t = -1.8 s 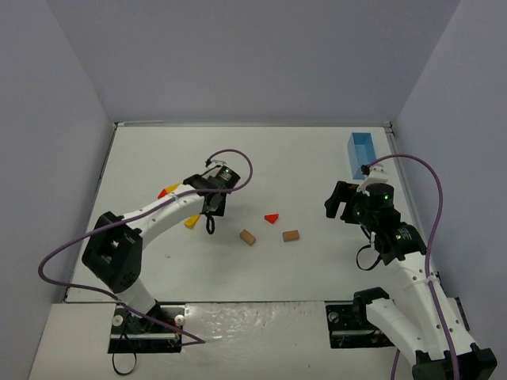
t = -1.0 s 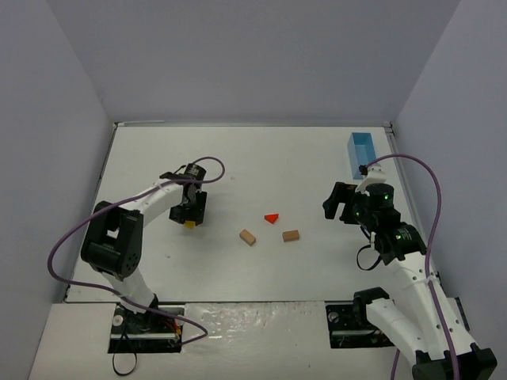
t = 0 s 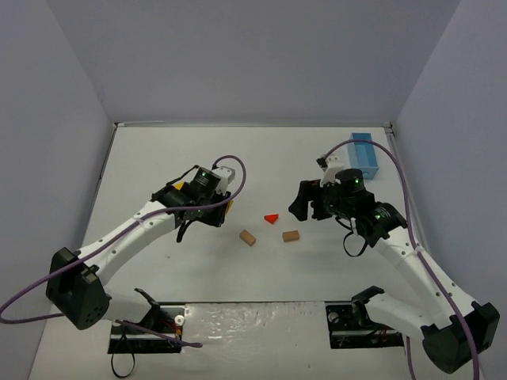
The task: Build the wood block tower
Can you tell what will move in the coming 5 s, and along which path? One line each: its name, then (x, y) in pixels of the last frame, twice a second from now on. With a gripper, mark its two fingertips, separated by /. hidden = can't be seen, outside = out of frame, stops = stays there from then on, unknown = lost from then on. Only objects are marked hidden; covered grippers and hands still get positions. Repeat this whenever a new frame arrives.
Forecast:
yellow arch block: (226, 208) (237, 201) (237, 197) (238, 196) (239, 199) (241, 202) (241, 205) (241, 205) (244, 207) (217, 204) hidden
left gripper: (219, 218)/(227, 207) (232, 216)/(234, 203) (236, 212)/(233, 200) (238, 211)/(232, 197) (240, 213)/(226, 190) (241, 212)/(229, 199) (242, 214)/(236, 204) (243, 209)/(238, 203) (245, 209)/(241, 204) (216, 209)/(217, 201) (185, 209)/(191, 203)
right gripper: (299, 219)/(316, 218) (247, 203)/(264, 212) (239, 196)/(252, 205) (235, 192)/(246, 201) (237, 194)/(247, 203) (239, 196)/(246, 203) (243, 192)/(241, 203) (245, 190)/(240, 203) (242, 188)/(241, 205) (263, 187)/(268, 202) (284, 191)/(295, 204)

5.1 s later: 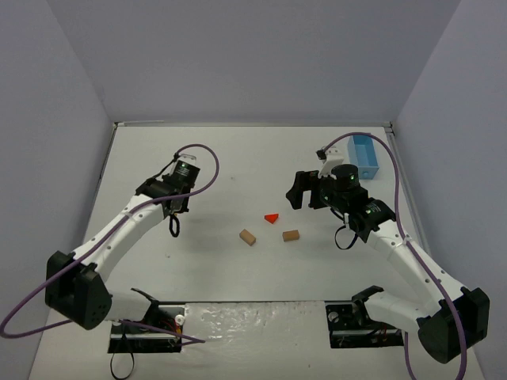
yellow arch block: hidden hidden hidden hidden hidden (199, 227) (199, 227) (199, 226) (199, 226) (189, 193) (181, 173)
left gripper: (181, 210)/(188, 208) (189, 217)/(195, 217) (198, 224)/(203, 226) (205, 227)/(210, 231) (205, 220)/(217, 224) (206, 213)/(224, 218) (202, 215)/(219, 220) (198, 220)/(212, 223) (193, 224)/(204, 226) (184, 192)/(192, 196) (178, 172)/(182, 177)
right gripper: (287, 196)/(297, 209) (290, 200)/(301, 215) (293, 205)/(304, 221) (296, 210)/(307, 226) (296, 212)/(308, 229) (297, 215)/(309, 232) (298, 216)/(310, 233) (298, 216)/(310, 234) (299, 217)/(311, 234) (295, 214)/(309, 231) (292, 214)/(307, 231)

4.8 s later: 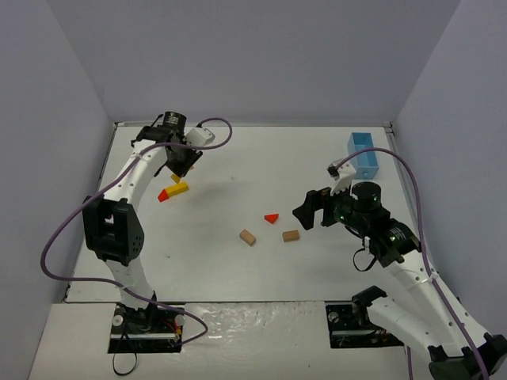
yellow arch block: (182, 173) (179, 175) (177, 176) (177, 182) stops
left gripper: (179, 172)/(184, 177) (176, 173)/(180, 179) (175, 174)/(178, 180) (174, 179)/(178, 185) stops
right gripper: (293, 212)/(307, 230) (291, 217)/(306, 232) (289, 220)/(305, 235) (289, 223)/(305, 238) stops

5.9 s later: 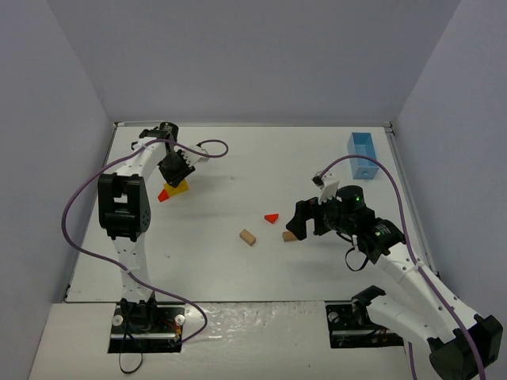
red triangular block: (272, 218) (272, 218) (272, 218) (272, 218) (272, 218) (272, 218) (271, 220) (271, 227) (273, 234) stops
left gripper: (172, 180)/(175, 188) (171, 180)/(176, 188) (172, 176)/(178, 184) (166, 160)/(173, 166) (171, 207)/(175, 199) (177, 231)/(181, 219) (180, 236)/(186, 225) (182, 236)/(188, 225) (184, 236)/(191, 226) (223, 228)/(239, 204) (259, 234)/(282, 215)
right gripper: (287, 226)/(302, 240) (287, 226)/(302, 240) (287, 226)/(302, 240) (288, 228)/(307, 230) (272, 224)/(291, 222) (267, 219)/(281, 219) (267, 217)/(279, 219) (266, 218)/(277, 220) (263, 218)/(279, 220) (298, 211)/(314, 215) (315, 219)/(330, 224)

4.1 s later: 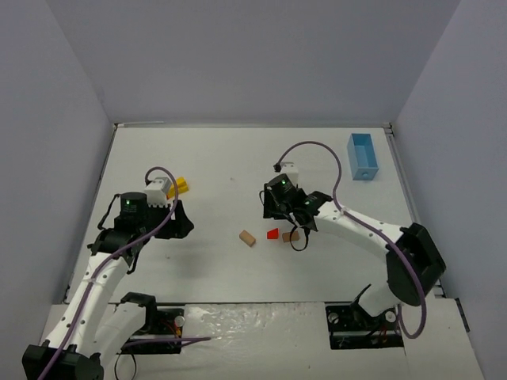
red triangular block: (273, 234) (273, 234) (273, 233) (272, 232) hidden hidden hidden hidden (231, 211) (227, 208) (223, 205)
left gripper: (186, 236)/(193, 226) (237, 225)/(256, 196) (261, 234)/(281, 218) (269, 235)/(277, 230) (257, 227)/(264, 223) (239, 220)/(247, 218) (229, 215)/(238, 215) (228, 212)/(236, 212) (227, 209)/(234, 209) (223, 205)/(230, 204) (218, 200)/(224, 198)
right gripper: (265, 218)/(282, 219) (311, 209)/(326, 214) (315, 220)/(330, 225) (318, 223)/(332, 229) (316, 225)/(330, 230) (315, 228)/(328, 233) (314, 231)/(327, 235) stops

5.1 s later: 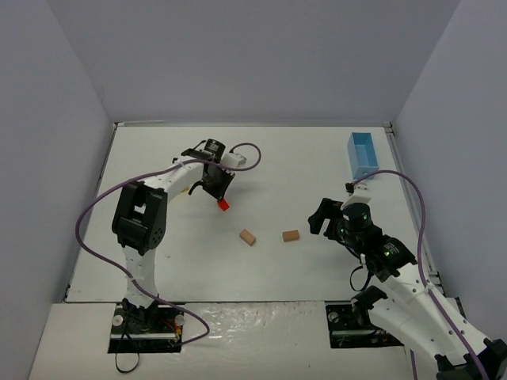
red triangular block: (223, 204) (212, 192) (203, 184) (202, 182) (202, 182) (200, 182) (199, 183) (199, 183) (198, 183) (197, 183) (193, 183)
left gripper: (217, 199)/(223, 197) (207, 188)/(214, 185) (197, 181)/(205, 178) (190, 179)/(205, 176) (202, 176)/(216, 178) (204, 182)/(216, 184) (202, 187)/(212, 189) (204, 186)/(212, 188) (204, 184)/(212, 186) (202, 183)/(211, 184) (197, 180)/(206, 182)

